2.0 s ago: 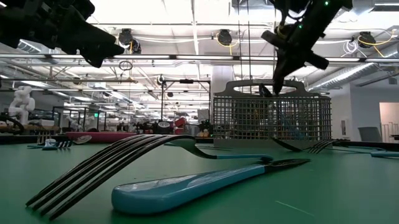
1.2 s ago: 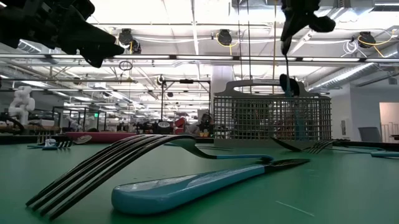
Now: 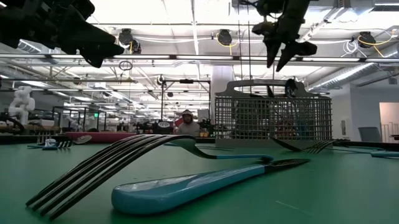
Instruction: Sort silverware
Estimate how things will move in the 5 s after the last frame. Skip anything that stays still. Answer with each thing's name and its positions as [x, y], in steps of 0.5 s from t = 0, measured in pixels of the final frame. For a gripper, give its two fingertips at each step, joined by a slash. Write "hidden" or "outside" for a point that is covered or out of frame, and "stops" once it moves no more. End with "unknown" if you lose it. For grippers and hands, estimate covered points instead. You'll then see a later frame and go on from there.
blue-handled spoon: [62, 143] [62, 143] [62, 143] [62, 143] [62, 143] [62, 143] [78, 134] [98, 123] [118, 100] [134, 39] [133, 10]
robot's left gripper: [123, 50]/[115, 41] [123, 50]/[115, 40] [123, 50]/[115, 40] [111, 84]/[104, 77] [70, 123]/[79, 120] [63, 140]/[72, 139] [67, 147]/[73, 148] [91, 139]/[92, 139] [130, 103]/[130, 103] [144, 32]/[144, 32] outside
robot's right gripper: [268, 68]/[276, 71] [236, 5]/[240, 17] outside/[212, 10] [166, 55]/[170, 65] [158, 66]/[162, 74] [156, 64]/[160, 72] [157, 64]/[161, 72] [159, 66]/[162, 74] [165, 75]/[169, 80] [165, 52]/[167, 60] outside/[162, 12]

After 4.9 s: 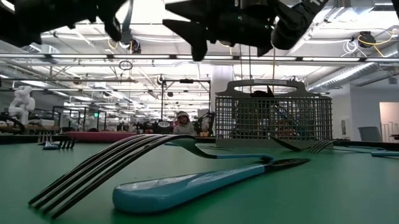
blue-handled spoon: [130, 11] [145, 3] [158, 5] [163, 9] [188, 23] [243, 53] [277, 77] [282, 93] [286, 105] [288, 110] [291, 115]
robot's left gripper: outside outside outside outside [169, 18]/[165, 5] [136, 26]/[131, 14] [124, 38]/[118, 25] [124, 35]/[118, 23] [123, 33]/[117, 20] [126, 46]/[121, 35] [122, 74]/[121, 65]
robot's right gripper: [166, 5]/[163, 18] outside/[157, 6] outside outside [177, 8]/[177, 8] [256, 64]/[256, 64] [277, 83]/[277, 83] [277, 94]/[278, 94] [279, 97]/[284, 98] [280, 65]/[285, 67] [261, 25]/[262, 31]

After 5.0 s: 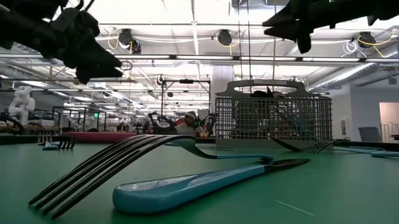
blue-handled spoon: hidden hidden hidden hidden hidden hidden hidden hidden [143, 12] [189, 16] [197, 19]
robot's left gripper: [122, 74]/[121, 65] [78, 85]/[76, 72] outside outside outside outside outside outside [153, 9]/[153, 8] [200, 9]/[200, 8] [203, 12]/[203, 12]
robot's right gripper: [261, 25]/[262, 31] [251, 33]/[251, 40] [248, 43]/[249, 49] [252, 55]/[253, 60] [251, 51]/[252, 57] [251, 52]/[252, 58] [251, 52]/[252, 57] [251, 52]/[252, 57] [232, 19]/[230, 28] [206, 8]/[205, 19] [204, 4]/[202, 16]

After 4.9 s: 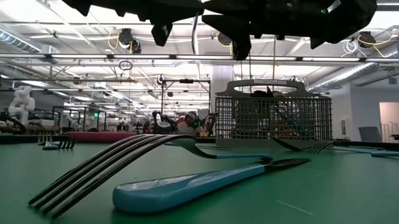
blue-handled spoon: [196, 19] [201, 22] [205, 23] [207, 23] [229, 27] [267, 49] [277, 79] [280, 99] [282, 108] [286, 111] [286, 112]
robot's left gripper: [202, 10]/[202, 9] [205, 16]/[205, 15] [210, 17]/[210, 16] [210, 18]/[210, 16] [194, 41]/[195, 33] [146, 62]/[148, 57] [140, 41]/[138, 33] [139, 40]/[137, 31] [139, 40]/[137, 31] [139, 44]/[136, 36] [139, 44]/[136, 36]
robot's right gripper: [204, 6]/[202, 17] outside/[202, 10] outside/[202, 8] [203, 2]/[203, 3] [222, 12]/[222, 12] [264, 46]/[264, 46] [270, 75]/[270, 75] [279, 93]/[279, 94] [271, 85]/[277, 87] [266, 59]/[270, 65] [286, 97]/[288, 102]

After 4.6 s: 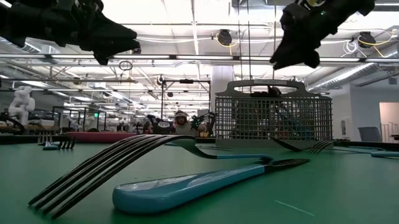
blue-handled spoon: [316, 147] [316, 147] [316, 147] [316, 147] [316, 147] [316, 147] [316, 147] [311, 145] [287, 132] [280, 97] [274, 61]
robot's left gripper: [139, 44]/[136, 35] [139, 44]/[136, 35] [135, 49]/[132, 42] [124, 44]/[122, 36] [123, 48]/[121, 41] [123, 48]/[121, 41] [123, 51]/[121, 44] [120, 67]/[120, 61] stops
robot's right gripper: [270, 63]/[273, 69] [297, 112]/[298, 115] [304, 132]/[304, 132] [301, 132]/[301, 131] [305, 140]/[304, 138] [308, 147]/[308, 146] [310, 152]/[309, 150] [311, 154]/[311, 153] [253, 131]/[253, 131] [228, 71]/[228, 71] [258, 39]/[258, 39]

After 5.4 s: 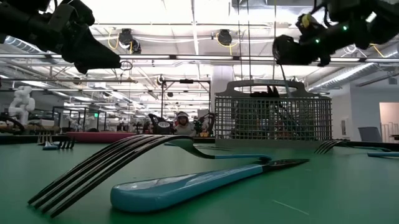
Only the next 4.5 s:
blue-handled spoon: [283, 72] [290, 91] [287, 95] [287, 101] [290, 104] [298, 103] [292, 104] [286, 105] stops
robot's right gripper: [277, 62]/[277, 62] [284, 78]/[284, 78] [282, 80]/[285, 81] [276, 64]/[282, 67] [260, 63]/[263, 64] [273, 81]/[273, 81] [266, 64]/[266, 64] [277, 50]/[278, 50] [260, 36]/[261, 38] [243, 41]/[244, 44]

